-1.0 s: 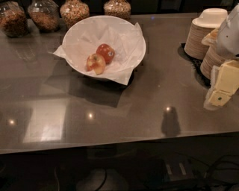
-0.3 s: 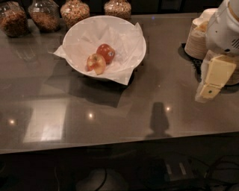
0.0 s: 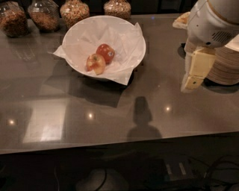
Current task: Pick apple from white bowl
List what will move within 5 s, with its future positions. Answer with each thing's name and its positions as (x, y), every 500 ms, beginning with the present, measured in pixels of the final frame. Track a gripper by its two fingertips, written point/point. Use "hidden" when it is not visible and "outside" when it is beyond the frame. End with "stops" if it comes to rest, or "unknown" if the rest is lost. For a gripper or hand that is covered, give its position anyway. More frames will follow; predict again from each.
robot gripper: (185, 91)/(173, 25) (165, 76)/(146, 14) (147, 62)/(124, 4) (144, 62)/(120, 4) (137, 63)/(108, 9) (124, 61)/(95, 21) (117, 62)/(90, 29) (112, 63)/(88, 35) (108, 65)/(86, 42) (105, 68)/(84, 45) (103, 71)/(81, 48)

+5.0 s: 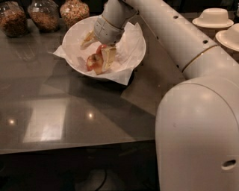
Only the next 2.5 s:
yellow-red apple: (96, 64) (95, 64) (95, 63) (96, 62) (99, 60) (104, 49)
red apple with sticker: (105, 54) (105, 54) (106, 54) (112, 57) (114, 58) (112, 57)
robot gripper: (103, 71)/(81, 48) (102, 72)/(82, 52) (100, 73)/(84, 57) (101, 72)/(85, 57) (105, 70)/(88, 54) (111, 57)/(92, 42)

